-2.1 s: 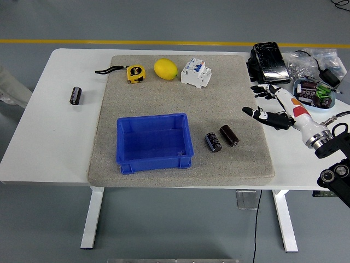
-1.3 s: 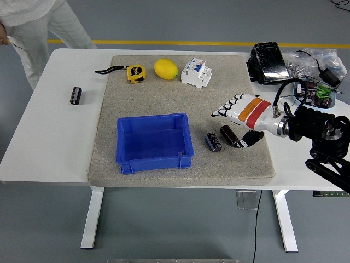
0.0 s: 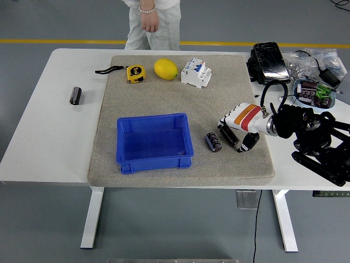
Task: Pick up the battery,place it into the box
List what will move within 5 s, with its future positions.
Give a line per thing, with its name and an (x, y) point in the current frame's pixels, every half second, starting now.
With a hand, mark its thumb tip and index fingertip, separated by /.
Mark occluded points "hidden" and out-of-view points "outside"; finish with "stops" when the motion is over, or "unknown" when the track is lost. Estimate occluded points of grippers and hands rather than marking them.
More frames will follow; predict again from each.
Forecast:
dark brown cylindrical battery: (229, 135) (230, 136) (229, 136) (216, 125) (181, 134) (161, 144) (160, 146) (161, 146) (160, 146) (161, 146) (159, 146)
white five-fingered robot hand: (238, 151)/(218, 127) (235, 151)/(218, 129) (232, 148)/(219, 131) (220, 138)/(207, 120) (186, 147)/(171, 129) (172, 147)/(146, 120) (183, 136)/(159, 104) (214, 144)/(191, 116) (218, 155)/(201, 129) (214, 157)/(198, 132) (215, 151)/(206, 133)

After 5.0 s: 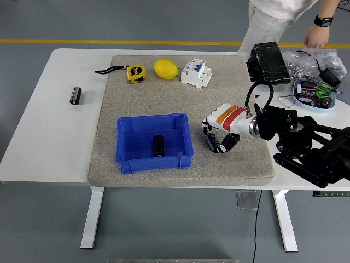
dark blue cylindrical battery: (213, 142) (214, 141) (205, 124) (179, 117) (176, 139) stops
white five-fingered robot hand: (215, 151)/(206, 133) (217, 151)/(207, 133) (207, 135)/(197, 116) (181, 128)/(172, 108) (182, 136)/(159, 109) (190, 119)/(176, 87) (216, 99)/(218, 75) (250, 84)/(255, 77) (271, 75)/(274, 69) (271, 74)/(274, 68) (270, 77)/(272, 71)

